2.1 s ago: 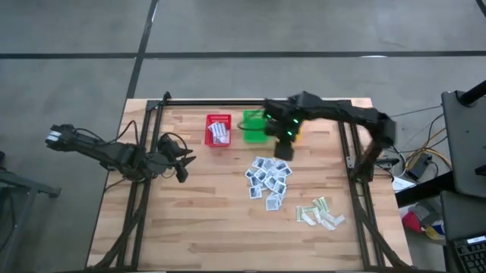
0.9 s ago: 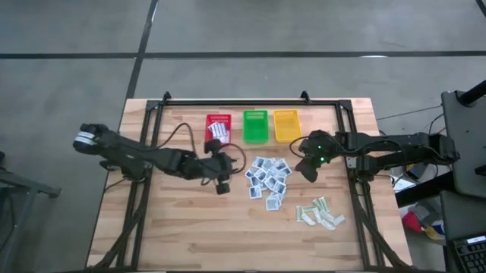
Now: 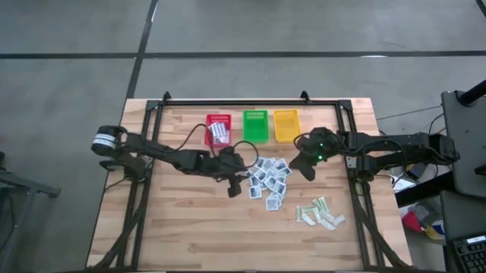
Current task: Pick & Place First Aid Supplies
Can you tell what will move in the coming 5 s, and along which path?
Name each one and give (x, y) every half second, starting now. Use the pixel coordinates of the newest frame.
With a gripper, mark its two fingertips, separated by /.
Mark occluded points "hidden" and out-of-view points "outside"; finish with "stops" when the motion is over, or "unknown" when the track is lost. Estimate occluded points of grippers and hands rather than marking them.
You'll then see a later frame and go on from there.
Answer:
robot's left gripper: (248, 170)/(249, 177) (225, 161)/(227, 167) (213, 160)/(215, 165) stops
robot's right gripper: (289, 168)/(289, 166) (291, 183)/(291, 177) (282, 187)/(283, 179) (282, 190)/(284, 181) (281, 189)/(284, 181) (283, 188)/(285, 182) (284, 186)/(285, 184) (284, 185)/(285, 185) (284, 188)/(286, 184) stops

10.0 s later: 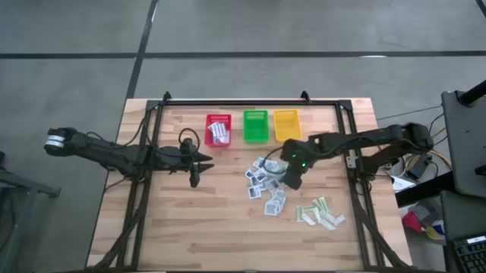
robot's right gripper: (286, 177)/(286, 177) (287, 172)/(287, 172) (291, 180)/(291, 180) (291, 177)/(291, 177) (291, 177)/(291, 177) (294, 178)/(295, 176) (294, 182)/(297, 176) (289, 180)/(293, 173) (289, 181)/(293, 173) (289, 180)/(292, 175) (289, 178)/(290, 176)

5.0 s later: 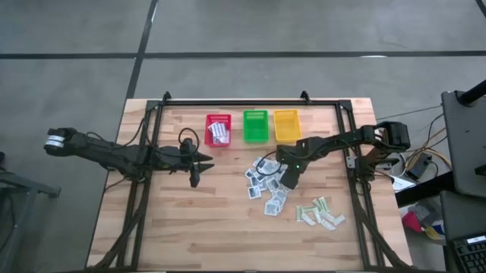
robot's right gripper: (289, 178)/(290, 176) (291, 176)/(291, 176) (296, 170)/(296, 170) (292, 170)/(292, 170) (293, 175)/(295, 170) (292, 176)/(297, 168) (291, 178)/(298, 169) (292, 178)/(297, 171) (295, 175)/(301, 167) (301, 175)/(307, 168) (300, 176)/(305, 170)

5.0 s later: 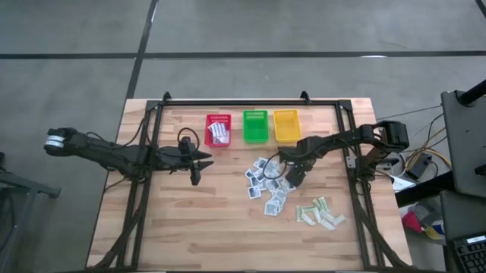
square wipe packet: (286, 167) (289, 165) hidden hidden hidden (276, 183) (257, 173) hidden hidden hidden hidden
square wipe packet: (289, 170) hidden hidden hidden hidden hidden (298, 163) stops
robot's right gripper: (300, 176)/(305, 170) (301, 174)/(304, 170) (304, 171)/(305, 169) (304, 165)/(304, 165) (283, 170)/(283, 170) (277, 180)/(277, 180) (262, 167)/(262, 167) (260, 128)/(260, 128) (257, 121)/(257, 121) (254, 127)/(254, 127) (257, 132)/(258, 130)

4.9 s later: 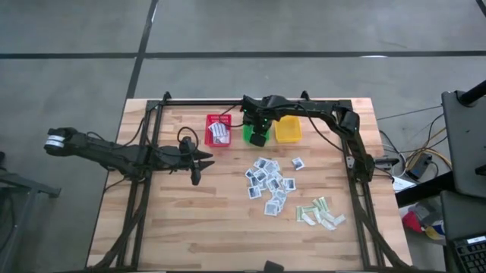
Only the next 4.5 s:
square wipe packet: (298, 163) (298, 163) (298, 163) (298, 163) hidden hidden (298, 163) (298, 163) (289, 169) (292, 160)
robot's right gripper: (258, 132)/(258, 131) (263, 128)/(264, 123) (296, 143)/(298, 140) (296, 159)/(300, 155) (294, 170)/(297, 166) (292, 170)/(295, 166) (294, 169)/(296, 166) (296, 167)/(296, 167) (290, 174)/(290, 174) (296, 164)/(296, 164)

